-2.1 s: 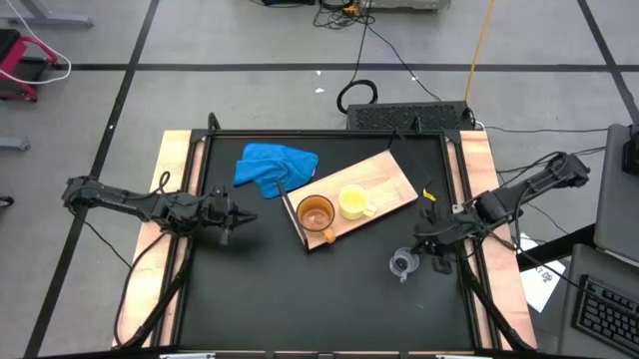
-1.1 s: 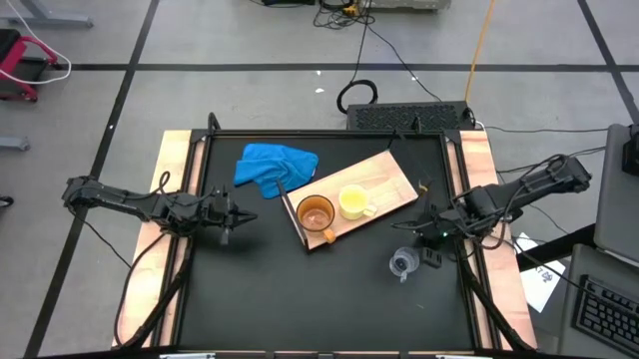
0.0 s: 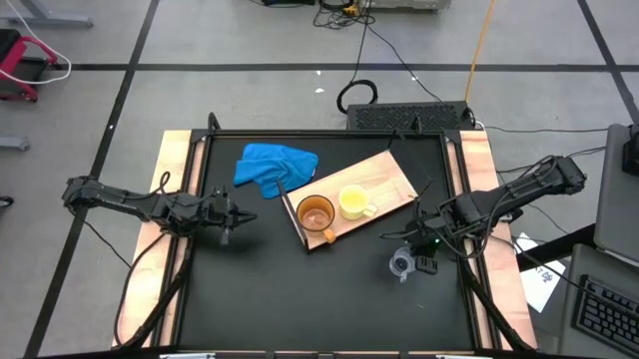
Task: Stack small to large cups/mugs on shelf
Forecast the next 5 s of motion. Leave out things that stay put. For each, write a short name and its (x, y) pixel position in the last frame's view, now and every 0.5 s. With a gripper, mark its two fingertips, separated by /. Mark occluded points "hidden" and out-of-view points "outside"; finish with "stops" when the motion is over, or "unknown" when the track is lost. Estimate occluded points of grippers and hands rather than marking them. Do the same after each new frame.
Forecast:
right gripper: (405, 247)/(418, 263) (404, 248)/(418, 263) (404, 248)/(418, 263) (405, 246)/(417, 260) (405, 245)/(419, 259) (405, 241)/(420, 255) (405, 237)/(421, 251) (405, 236)/(422, 250) (405, 237)/(422, 251) stops

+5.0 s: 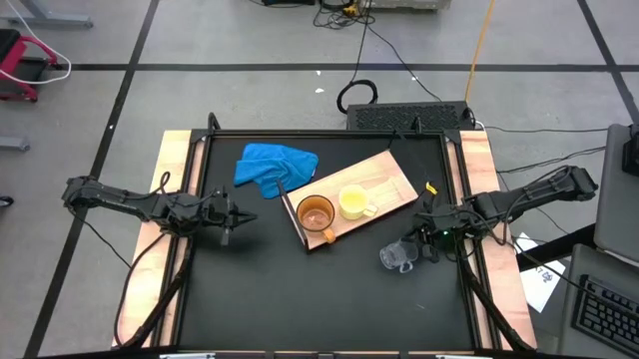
small clear plastic cup: (399, 255) (399, 244) (404, 227) (403, 212) (399, 201) (396, 196) (392, 193) stops
right gripper: (401, 239)/(418, 254) (402, 228)/(418, 245) (408, 210)/(423, 227) (405, 195)/(419, 210) (399, 187)/(413, 200) (395, 183)/(409, 196) (390, 180)/(404, 193) (386, 179)/(400, 192) stops

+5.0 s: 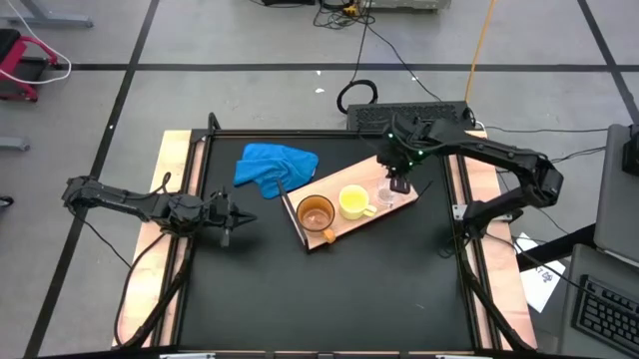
right gripper: (386, 175)/(404, 191) (407, 166)/(419, 185) (419, 181)/(423, 186) (416, 190)/(417, 193) (407, 185)/(407, 187) (396, 199)/(396, 202) (395, 207)/(395, 209) (393, 210)/(393, 212) (394, 212)/(394, 214) (397, 216)/(397, 218) (397, 217)/(397, 219)

